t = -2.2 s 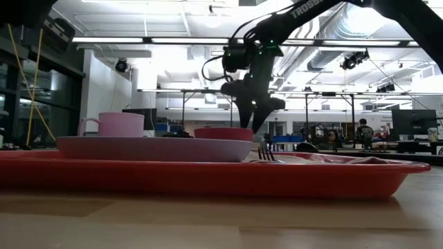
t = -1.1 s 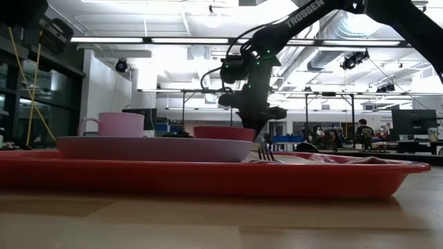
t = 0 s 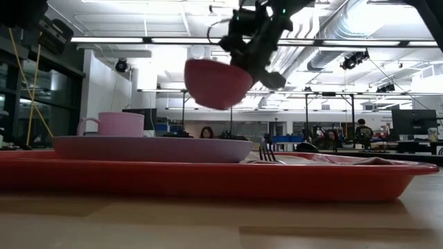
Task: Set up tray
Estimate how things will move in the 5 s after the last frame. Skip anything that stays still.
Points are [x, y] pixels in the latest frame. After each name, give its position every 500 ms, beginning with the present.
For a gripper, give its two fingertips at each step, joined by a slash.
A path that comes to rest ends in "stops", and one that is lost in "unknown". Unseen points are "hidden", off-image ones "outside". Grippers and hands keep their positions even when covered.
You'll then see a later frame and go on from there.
pink bowl: [217, 83] [198, 37] [174, 24] [163, 47] [162, 84] [167, 110] [162, 112] [161, 109] [161, 111] [161, 124] [160, 124]
robot's right gripper: [237, 95]/[237, 95] [224, 64]/[224, 64] [205, 49]/[205, 49] [200, 73]/[200, 73] [207, 107]/[207, 107] [207, 123]/[207, 123] [201, 123]/[201, 123] [199, 122]/[199, 122] [199, 121]/[199, 121] [194, 118]/[204, 124] [191, 113]/[201, 121]

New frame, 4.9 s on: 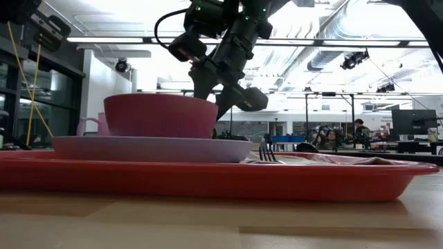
robot's left gripper: outside outside outside [50, 58]/[49, 56] [38, 98]/[39, 96] [81, 71]/[82, 69] [70, 41]/[71, 40] [67, 48]/[68, 47] [52, 85]/[53, 85] [66, 115]/[68, 115] [84, 119]/[85, 119]
robot's right gripper: [193, 116]/[203, 123] [189, 105]/[199, 114] [199, 63]/[206, 71] [226, 30]/[232, 35] [234, 30]/[240, 33] [235, 30]/[240, 33] stops

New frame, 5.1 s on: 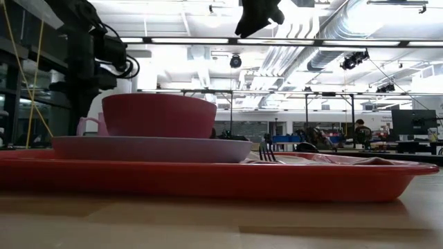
robot's left gripper: [83, 119]/[84, 119] [82, 119]/[83, 119] [76, 119]/[76, 119] [66, 118]/[66, 117] [64, 125]/[64, 124] [71, 134]/[69, 131] [56, 145]/[52, 142] [70, 145]/[67, 144] [69, 149]/[65, 149] [65, 152]/[62, 152] [67, 152]/[66, 152]
robot's right gripper: [236, 33]/[240, 36] [244, 59]/[248, 60] [241, 92]/[245, 93] [252, 83]/[255, 87] [261, 92]/[264, 96] stops

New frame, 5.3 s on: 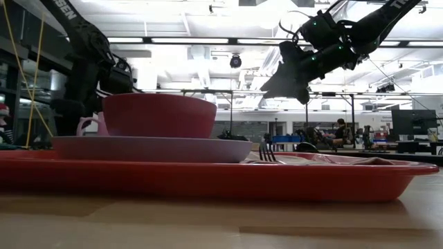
spoon with teal handle: [42, 151] [40, 145] [57, 130] [111, 86] [171, 63] [223, 46] [239, 45] [245, 44] [251, 46] [254, 49] [254, 50]
robot's left gripper: [65, 152]/[65, 152] [80, 142]/[80, 142] [100, 121]/[100, 121] [127, 77]/[127, 77] [171, 30]/[171, 30] [212, 34]/[212, 34] [224, 32]/[224, 32] [228, 30]/[228, 30] [232, 31]/[233, 31] stops
robot's right gripper: [259, 89]/[262, 94] [259, 89]/[262, 94] [259, 89]/[262, 94] [254, 73]/[255, 78] [236, 21]/[237, 26] [242, 37]/[246, 39] [247, 44]/[253, 48] [244, 41]/[252, 47] [247, 54]/[256, 58] [248, 58]/[256, 61] [249, 59]/[255, 61]

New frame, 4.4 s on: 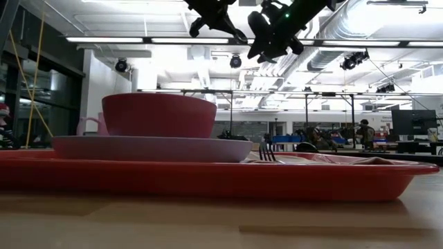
spoon with teal handle: [253, 48] [254, 50] [255, 50] [256, 51] [256, 53] [256, 61] [256, 67] [264, 62] [264, 69] [281, 90] [308, 107]
robot's left gripper: [234, 31]/[234, 31] [233, 33]/[233, 33] [233, 33]/[233, 33] [234, 33]/[234, 33] [233, 33]/[236, 31] [230, 35]/[234, 32] [225, 41]/[229, 39] [163, 60]/[167, 62] [136, 67]/[140, 69] stops
robot's right gripper: [248, 57]/[256, 61] [249, 58]/[255, 61] [250, 59]/[251, 59] [250, 59]/[251, 59] [251, 60]/[251, 60] [252, 61]/[252, 61] [255, 64]/[255, 64] [261, 60]/[261, 60] [262, 58]/[262, 58] [290, 85]/[290, 85] [327, 97]/[327, 97]

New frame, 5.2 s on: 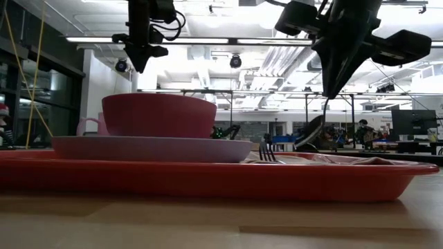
spoon with teal handle: [320, 112] [280, 80] [274, 58] [273, 35] [269, 26] [262, 17] [264, 8] [263, 6] [262, 4] [263, 5] [261, 8]
robot's left gripper: [136, 69]/[140, 71] [161, 73]/[164, 72] [171, 69]/[174, 67] [171, 68]/[175, 66] [199, 45]/[201, 40] [215, 31]/[216, 24] [230, 28]/[231, 21] [236, 18]/[237, 10] [236, 16]/[237, 9] [233, 17]/[234, 9] [238, 7]/outside
robot's right gripper: [326, 97]/[326, 97] [280, 76]/[280, 76] [248, 58]/[248, 58] [265, 36]/[265, 36] [257, 24]/[257, 24] [251, 14]/[251, 14] [255, 6]/[255, 6] stops

